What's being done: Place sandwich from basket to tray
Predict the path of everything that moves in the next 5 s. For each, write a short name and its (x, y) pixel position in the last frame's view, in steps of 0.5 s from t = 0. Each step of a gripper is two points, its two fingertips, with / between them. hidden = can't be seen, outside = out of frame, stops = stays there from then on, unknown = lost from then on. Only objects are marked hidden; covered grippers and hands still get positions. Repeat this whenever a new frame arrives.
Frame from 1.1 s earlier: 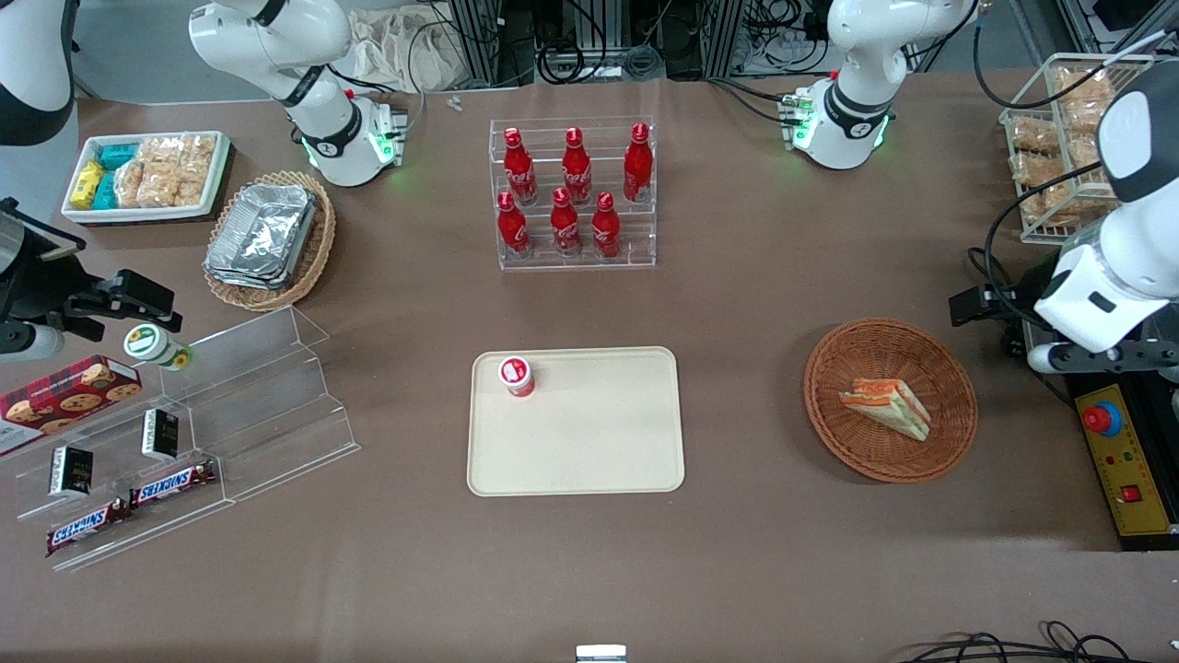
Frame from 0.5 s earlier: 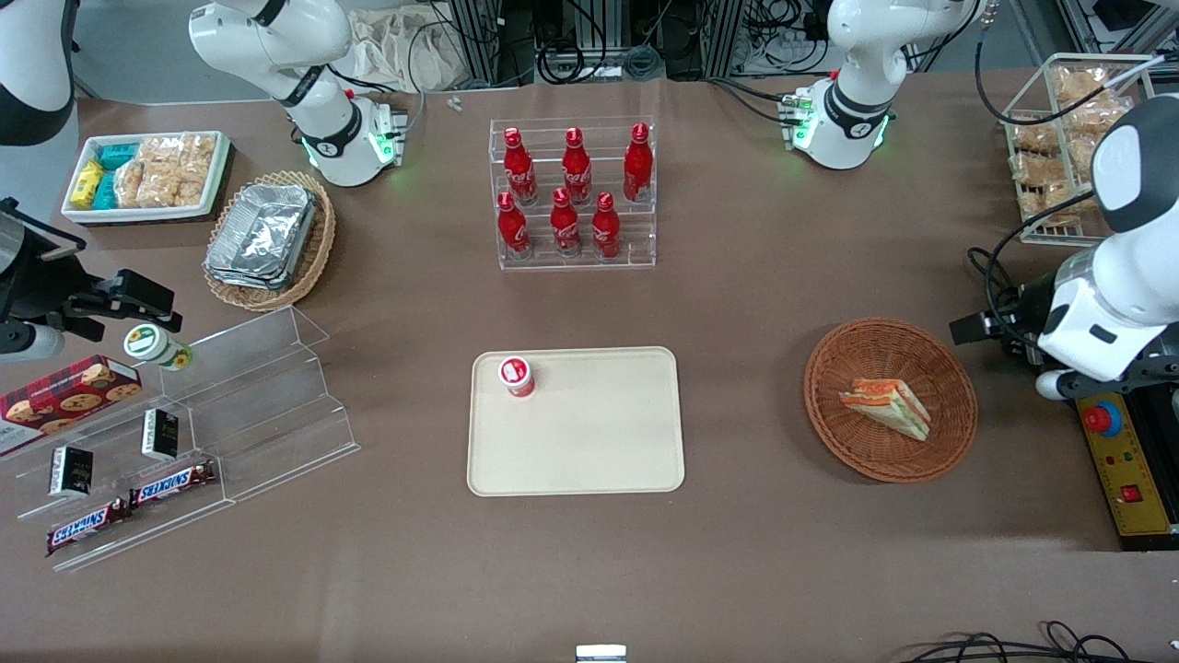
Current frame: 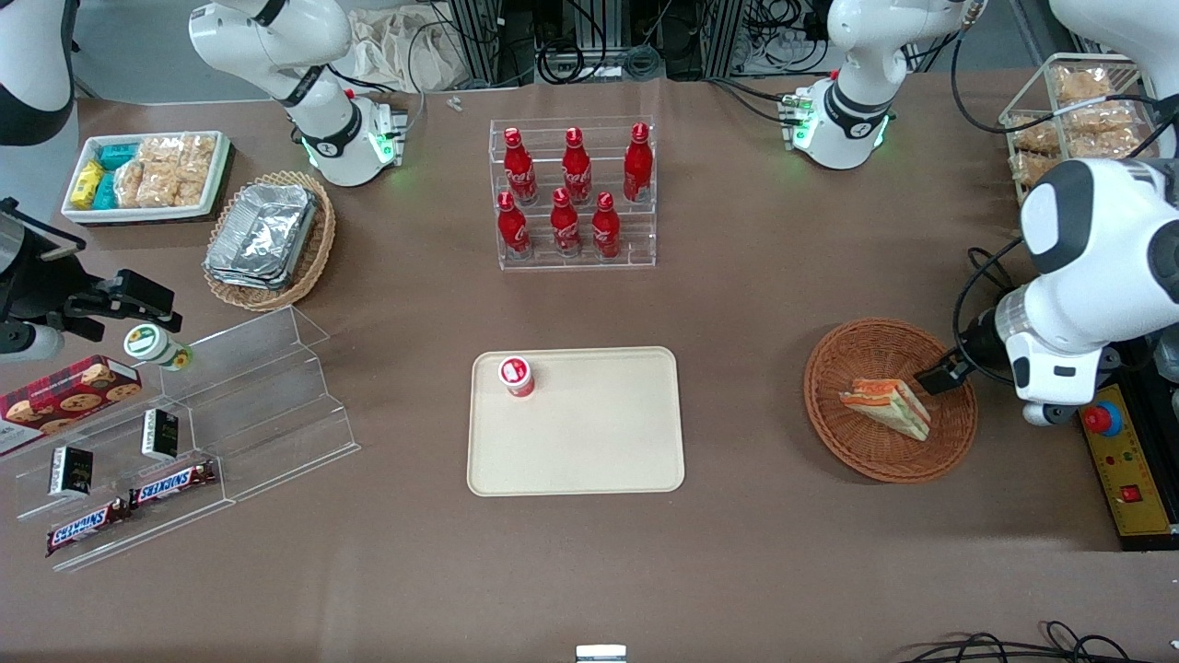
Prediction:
wrapped triangular sandwich: (890, 405) (890, 405) (890, 405) (890, 405) (890, 405) (891, 405) (896, 402) (828, 384) (760, 366) (680, 363) hidden
gripper: (923, 384)/(962, 346) (915, 410)/(931, 361) (910, 420)/(921, 371) (902, 427)/(912, 378) (890, 428)/(899, 381) (883, 420)/(889, 390) (904, 411)/(908, 395) (948, 367)/(955, 356) (819, 336)/(831, 329) (669, 341)/(682, 338) (641, 361)/(652, 360)

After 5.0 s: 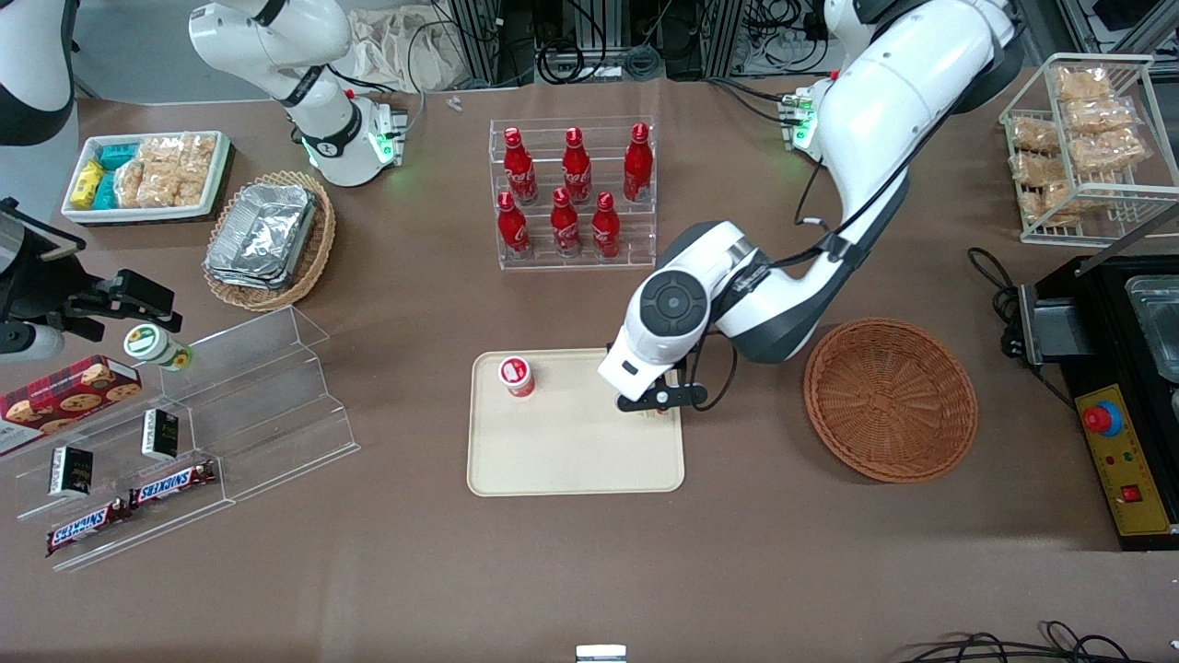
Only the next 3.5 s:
gripper: (641, 361)/(652, 359) (650, 371)/(660, 371) (653, 388)/(663, 388) (648, 399)/(659, 399) (626, 409)/(665, 408) (667, 419)/(722, 412) (825, 400)/(887, 384) (938, 335)/(997, 325)

